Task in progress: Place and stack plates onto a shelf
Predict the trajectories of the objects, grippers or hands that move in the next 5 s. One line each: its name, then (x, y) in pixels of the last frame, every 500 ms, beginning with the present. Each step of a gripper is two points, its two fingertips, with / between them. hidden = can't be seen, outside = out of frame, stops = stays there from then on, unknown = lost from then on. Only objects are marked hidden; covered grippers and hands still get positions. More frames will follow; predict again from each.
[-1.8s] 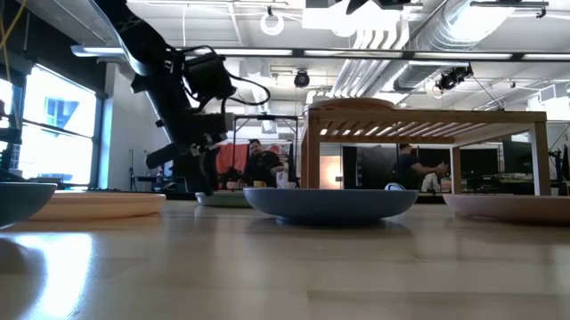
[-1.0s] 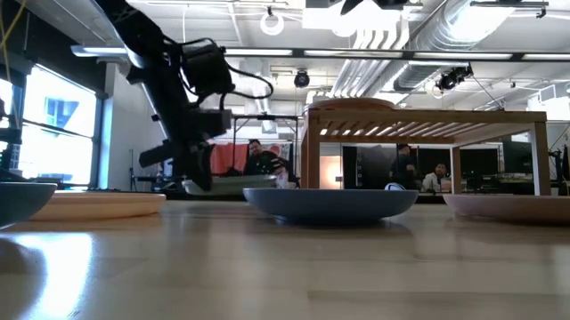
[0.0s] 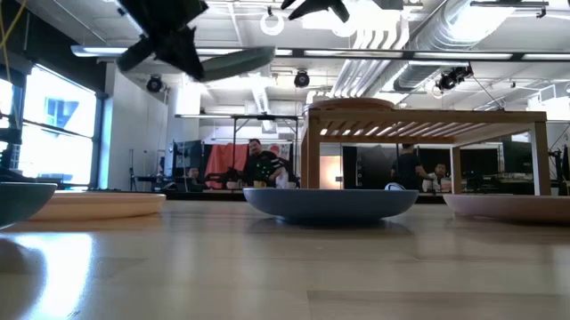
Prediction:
green plate: (232, 65) (247, 68) (256, 68) (264, 67) (266, 62) (269, 61) (276, 68) (294, 76) (321, 78) (341, 83) (348, 93)
robot's left gripper: (206, 77)/(206, 77) (214, 79)/(214, 79) (228, 87)/(228, 87) (234, 79)/(234, 79) (238, 76)/(238, 76) (241, 76)/(238, 79) (242, 73)/(240, 77) (255, 55)/(255, 60) (246, 68)/(248, 72) (239, 81)/(242, 84) (235, 85)/(239, 87)
robot's right gripper: (283, 10)/(289, 18) (292, 24)/(298, 31) (299, 46)/(306, 52) (301, 53)/(308, 58) (303, 57)/(304, 58) (305, 58)/(305, 58) (311, 64)/(311, 64) (325, 75)/(325, 75) (355, 78)/(355, 78) (367, 88)/(367, 88) (374, 105)/(374, 105)

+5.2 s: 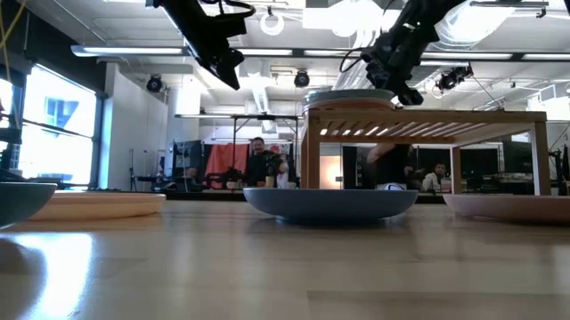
robot's left gripper: (235, 85)/(239, 87) (235, 85)/(239, 87) (235, 84)/(238, 87) (235, 84)/(238, 87) (218, 98)/(221, 101) (183, 122)/(186, 122) (157, 118)/(161, 115) (140, 111)/(143, 108) (135, 140)/(138, 140) (125, 182)/(128, 185) (131, 192)/(133, 194)
robot's right gripper: (373, 107)/(373, 107) (372, 109)/(372, 109) (371, 110)/(375, 113) (369, 92)/(374, 97) (377, 71)/(382, 78) (374, 59)/(380, 65) (358, 40)/(367, 47) (363, 15)/(373, 24) (366, 6)/(376, 16) stops

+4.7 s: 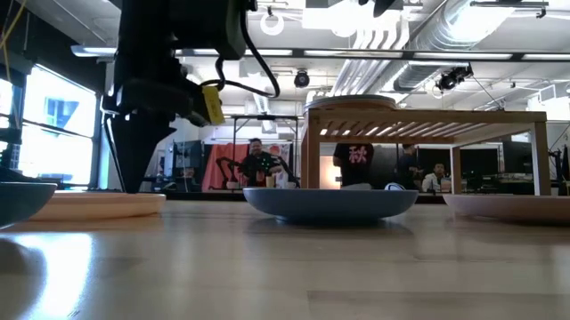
orange plate: (87, 205) (87, 205) (99, 205) (143, 179) (173, 132) (219, 75) (247, 48) (252, 47) (256, 48) (259, 49) (267, 49)
robot's left gripper: (130, 192)/(133, 194) (129, 199)/(132, 202) (129, 211)/(129, 214) (102, 200)/(102, 200) (116, 133)/(116, 133) (172, 75)/(172, 75) (194, 60)/(194, 61) (197, 59)/(196, 60) (205, 55)/(203, 56) (207, 56)/(205, 57) (216, 59)/(209, 62)
robot's right gripper: (366, 7)/(376, 16) (368, 3)/(378, 13) outside/(382, 7) outside/(380, 9) (335, 13)/(346, 22) (309, 30)/(319, 38) (306, 38)/(315, 46) (304, 43)/(312, 50) (308, 48)/(308, 48) (313, 50)/(313, 50) (316, 51)/(316, 51)

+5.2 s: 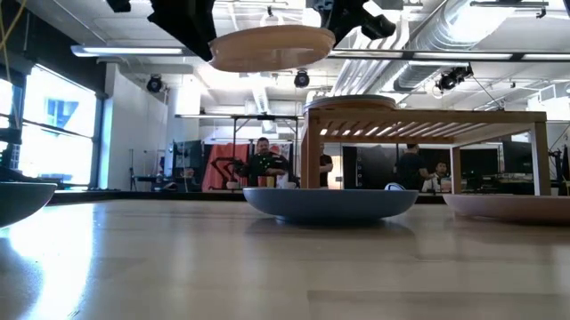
orange plate: (271, 49) (283, 55) (295, 61) (318, 61) (340, 77) (346, 89) (348, 95) stops
robot's left gripper: (218, 56)/(212, 59) (215, 48)/(208, 50) (215, 42)/(211, 44) (207, 41)/(207, 42) (201, 59)/(202, 61) (198, 64)/(200, 66) stops
robot's right gripper: (323, 56)/(323, 56) (326, 64)/(326, 64) (334, 64)/(334, 64) (351, 65)/(351, 65) (368, 79)/(368, 79) (372, 98)/(372, 98) (374, 101)/(374, 101) (378, 104)/(378, 104) (376, 103)/(376, 103) (375, 103)/(380, 107) (379, 98)/(385, 103)

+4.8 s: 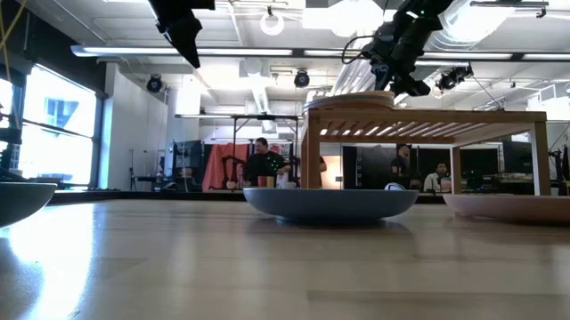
robot's left gripper: (197, 65)/(199, 67) (197, 65)/(199, 67) (202, 62)/(204, 64) (202, 62)/(204, 64) (202, 62)/(204, 64) (187, 77)/(189, 79) (179, 93)/(181, 95) (181, 95)/(182, 95) (181, 95)/(182, 95) (183, 94)/(184, 94) (186, 93)/(188, 93)
robot's right gripper: (375, 101)/(382, 106) (369, 86)/(375, 92) (363, 96)/(369, 100) (363, 110)/(370, 113) (354, 92)/(361, 95) (365, 68)/(370, 74) (375, 50)/(382, 57) (449, 69)/(456, 72) (533, 137)/(535, 135) (545, 191)/(543, 187) (548, 209)/(548, 204)

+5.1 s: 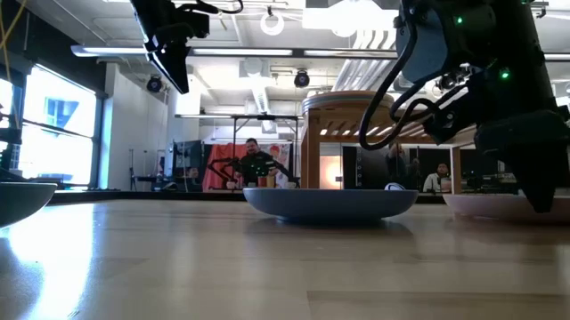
pink deep plate: (527, 208) (522, 189) (517, 169) (497, 108) (426, 53) (399, 11) (414, 14) (426, 41) (442, 75) (452, 97) (452, 103)
robot's right gripper: (547, 209)/(546, 204) (544, 208)/(544, 207) (519, 146)/(519, 146) (479, 70)/(479, 70) outside outside outside (433, 34)/(433, 34) (447, 74)/(447, 74) (442, 86)/(442, 86) (443, 97)/(443, 97)

